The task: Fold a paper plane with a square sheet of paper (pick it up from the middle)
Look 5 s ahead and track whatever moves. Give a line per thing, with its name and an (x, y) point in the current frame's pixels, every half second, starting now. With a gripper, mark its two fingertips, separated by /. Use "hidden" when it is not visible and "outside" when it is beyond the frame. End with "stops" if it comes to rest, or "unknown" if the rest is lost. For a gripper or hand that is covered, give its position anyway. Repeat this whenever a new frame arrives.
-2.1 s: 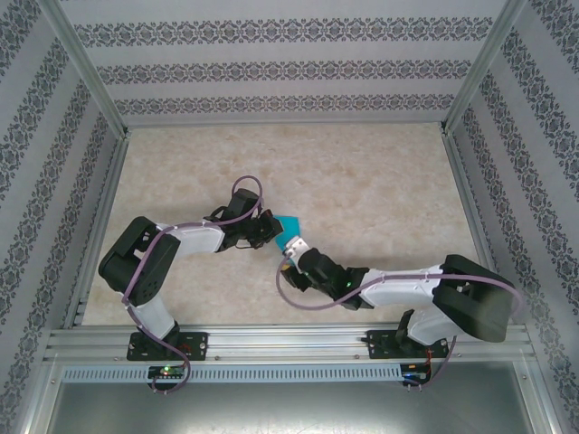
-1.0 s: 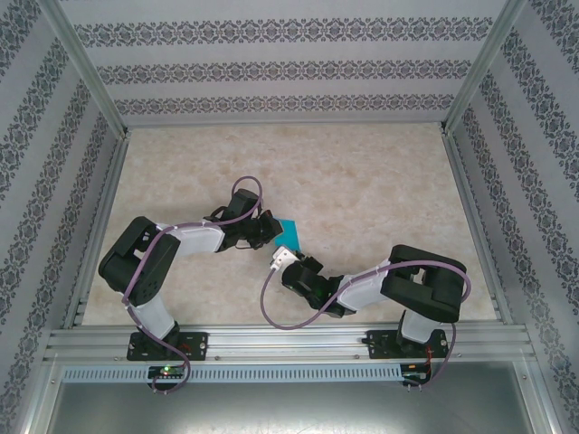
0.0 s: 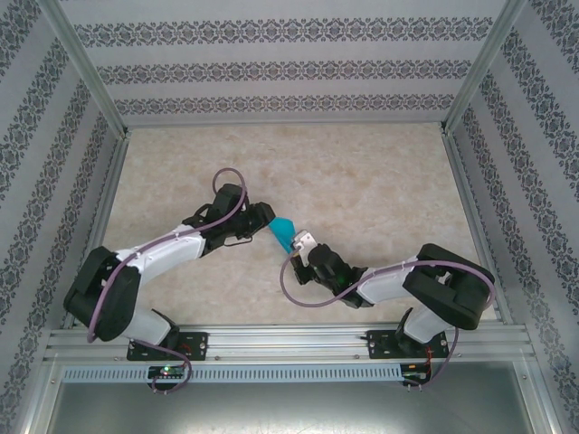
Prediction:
teal folded paper: (285, 236) (286, 238) (290, 237) (295, 236) (299, 235) stops
robot's left gripper: (262, 223)/(273, 216) (253, 227)/(264, 219) (257, 229)/(267, 222) (278, 233)/(286, 228) (293, 230)/(301, 225) stops
robot's right gripper: (293, 254)/(293, 254) (297, 253)/(297, 253) (300, 254)/(300, 254) (303, 248)/(303, 248) (304, 246)/(304, 246) (305, 246)/(305, 246) (305, 245)/(305, 245) (312, 250)/(313, 251) (312, 254)/(317, 257) (310, 255)/(316, 258) (310, 259)/(318, 260)

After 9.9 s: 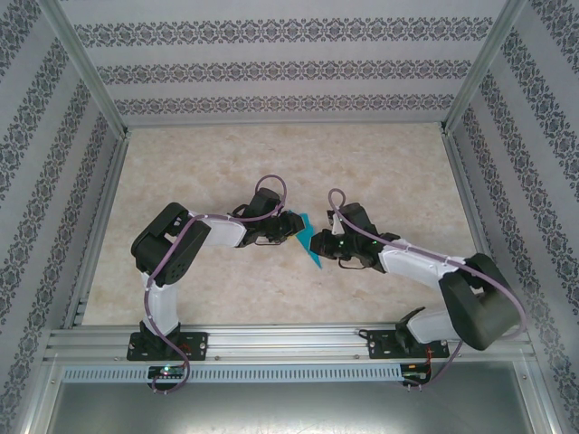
robot's right gripper: (310, 247)/(312, 247) (307, 250)/(308, 251) (309, 256)/(310, 257) (310, 262)/(311, 263) (310, 264)/(312, 265) (308, 271)/(310, 272) (309, 276)/(311, 276) (311, 267)/(313, 268) (306, 260)/(308, 261) stops

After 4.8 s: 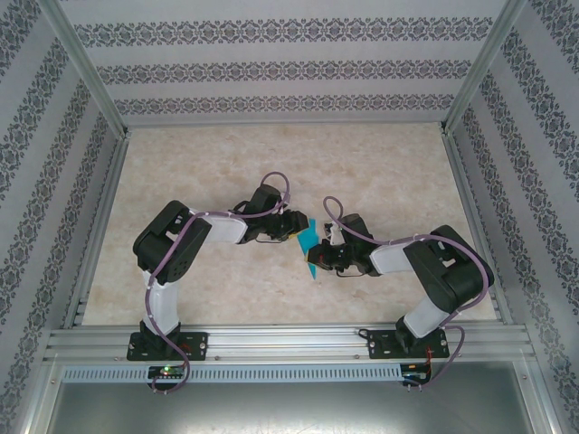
robot's left gripper: (301, 231)/(309, 227) (308, 228)/(316, 223) (307, 229)/(315, 225) (297, 223)/(305, 219) (288, 216)/(296, 212) (300, 209)/(308, 205) (308, 229)/(316, 225) stops
robot's right gripper: (306, 260)/(306, 260) (306, 260)/(306, 260) (306, 260)/(306, 260) (306, 260)/(306, 260) (306, 260)/(306, 260) (306, 260)/(306, 260) (308, 261)/(308, 261) (303, 253)/(304, 253) (307, 265)/(308, 266) (315, 280)/(316, 281) (302, 248)/(303, 249)

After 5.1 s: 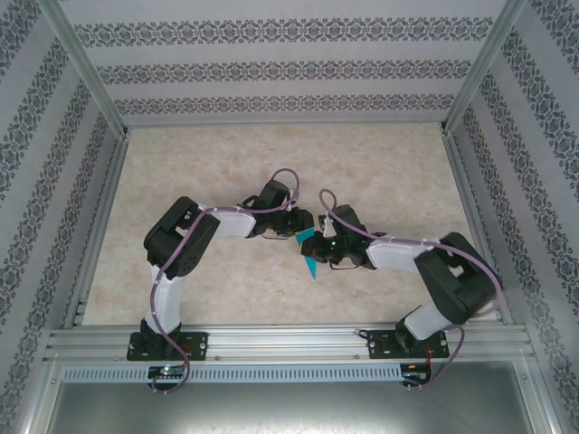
robot's right gripper: (301, 252)/(302, 253) (304, 269)/(305, 270) (313, 285)/(314, 286) (298, 256)/(300, 257) (296, 258)/(297, 259) (302, 272)/(304, 273) (296, 252)/(298, 253) (299, 264)/(301, 265) (306, 269)/(308, 270) (300, 264)/(301, 265) (313, 279)/(316, 280)

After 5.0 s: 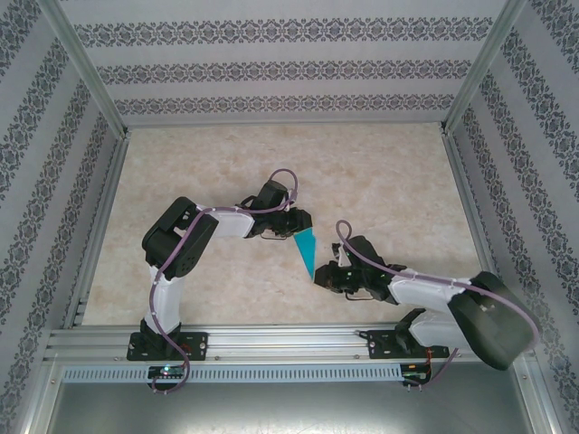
teal folded paper: (304, 240) (304, 240) (303, 240) (295, 235) (289, 232) stops
robot's left gripper: (305, 228)/(311, 226) (305, 228)/(311, 226) (303, 227)/(310, 224) (289, 218)/(297, 214) (281, 214)/(289, 211) (279, 214)/(287, 211) (279, 214)/(288, 211) (283, 206)/(292, 203) (282, 222)/(291, 219) (271, 215)/(280, 211) (268, 202)/(278, 198)
robot's right gripper: (313, 280)/(315, 281) (301, 261)/(303, 262) (306, 266)/(306, 266) (306, 265)/(306, 265) (307, 269)/(307, 269) (290, 245)/(290, 245) (290, 256)/(290, 256) stops

